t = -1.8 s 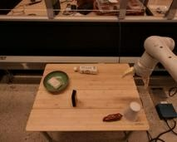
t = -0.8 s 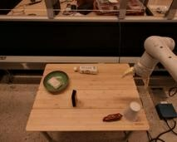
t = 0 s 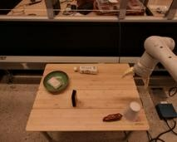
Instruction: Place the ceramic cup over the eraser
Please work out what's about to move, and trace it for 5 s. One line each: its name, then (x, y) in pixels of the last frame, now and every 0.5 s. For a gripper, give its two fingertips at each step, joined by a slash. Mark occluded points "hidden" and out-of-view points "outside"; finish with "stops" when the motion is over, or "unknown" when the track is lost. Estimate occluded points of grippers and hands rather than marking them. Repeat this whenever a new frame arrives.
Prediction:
robot's right gripper: (143, 87)/(123, 79) (143, 87)/(123, 79) (151, 90)/(129, 82) (151, 99)/(129, 90) (151, 100)/(129, 90) (150, 108)/(127, 99) (146, 112)/(124, 104) (144, 113)/(123, 105) (145, 114)/(125, 105) stops

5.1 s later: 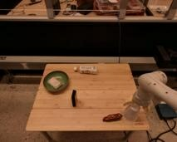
white ceramic cup: (132, 111) (132, 111) (132, 111) (132, 111) (132, 111) (132, 111) (133, 112) (134, 112) (130, 103) (120, 87) (112, 78)
robot's right gripper: (145, 113)/(124, 105) (145, 114)/(124, 105) (144, 113)/(123, 104) (144, 113)/(123, 104) (141, 112)/(125, 105) (135, 110)/(131, 108) (133, 109)/(132, 108) (134, 108)/(133, 108) (133, 98)/(131, 98) (124, 80)/(123, 80) (111, 75)/(109, 74)

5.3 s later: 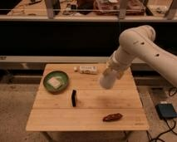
white ceramic cup: (108, 79) (98, 77) (84, 73) (77, 80) (74, 85) (74, 89) (74, 92) (74, 94) (73, 98) (71, 105) (70, 109)
robot's right gripper: (110, 75)/(109, 75) (100, 71)/(99, 71) (87, 69)/(85, 69) (78, 75)/(77, 75) (76, 82)/(74, 82) (75, 85)/(73, 85) (74, 87)/(72, 87) (73, 89)/(72, 89) (74, 94)/(68, 94) (77, 103)/(60, 104) (77, 104)/(60, 104)

